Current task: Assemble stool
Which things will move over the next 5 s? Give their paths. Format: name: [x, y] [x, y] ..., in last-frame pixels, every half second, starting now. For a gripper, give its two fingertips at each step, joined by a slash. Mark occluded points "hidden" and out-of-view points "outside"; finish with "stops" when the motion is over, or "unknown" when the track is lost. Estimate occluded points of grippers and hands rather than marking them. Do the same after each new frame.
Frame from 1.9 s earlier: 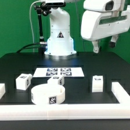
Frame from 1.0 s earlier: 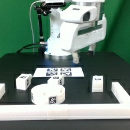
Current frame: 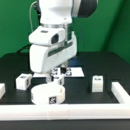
round white stool seat: [48, 94] [48, 94] [48, 94] [49, 94] [49, 94] [62, 95] [84, 96] [98, 98] [103, 99] stops
gripper: [51, 81]/[62, 74] [49, 85]/[61, 77] [51, 91]/[63, 83] [49, 95]/[62, 87] [53, 93]/[59, 89] [53, 93]/[59, 89] [83, 94]/[88, 90] [101, 99]/[105, 94] [105, 99]/[109, 95] [102, 95]/[110, 87] [98, 77]/[107, 71]

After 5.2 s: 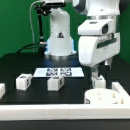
gripper: [97, 77]/[106, 72] [94, 77]/[108, 72] [92, 77]/[110, 74] [91, 77]/[113, 75] [89, 78]/[110, 77] [86, 77]/[106, 76] [84, 77]/[104, 76] [85, 78]/[104, 77] [88, 82]/[108, 81] [87, 84]/[107, 82] [86, 85]/[105, 84]

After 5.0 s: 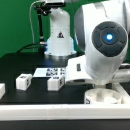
white stool leg: [99, 83] [99, 76] [99, 69] [99, 63] [102, 61] [106, 61] [109, 62] [113, 65] [113, 70] [116, 76] [116, 80]
gripper: [86, 85]/[105, 84] [90, 85]/[100, 85] [90, 84]/[99, 83] [93, 63]/[103, 62] [95, 68]/[106, 67] [101, 60]/[113, 59] [102, 63]/[114, 61] [106, 65]/[119, 63] [106, 68]/[119, 66] [109, 77]/[123, 75] [108, 78]/[122, 76]

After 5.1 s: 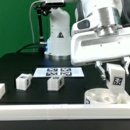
white stool leg: [116, 81] [114, 81] [114, 82] [113, 84] [113, 85] [111, 85] [110, 86] stops
gripper: [109, 78]/[122, 77] [107, 79]/[120, 77] [106, 81]/[119, 79] [107, 82]/[119, 81] [106, 83]/[119, 82] [106, 83]/[118, 82] [98, 84]/[123, 81] [95, 72]/[121, 69] [95, 72]/[121, 70] [96, 75]/[121, 71] [94, 76]/[119, 72]

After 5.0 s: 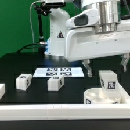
gripper: [94, 76]/[119, 72] [97, 77]/[119, 73] [98, 78]/[114, 73] [103, 78]/[108, 74] [106, 78]/[103, 74] [115, 79]/[106, 75] [114, 80]/[108, 77] [113, 80]/[109, 77] [110, 81]/[113, 78] [107, 81]/[114, 79] [106, 81]/[117, 79]

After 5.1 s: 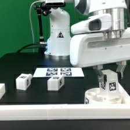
white stool leg: [109, 86] [112, 86] [114, 86] [115, 86] [116, 86] [117, 86] stops
gripper: [105, 82]/[116, 80] [107, 84]/[120, 82] [107, 83]/[121, 83] [108, 83]/[120, 84] [110, 82]/[119, 84] [110, 82]/[121, 85] [106, 72]/[127, 71] [107, 73]/outside [107, 74]/outside [110, 74]/[129, 69] [113, 74]/[123, 70]

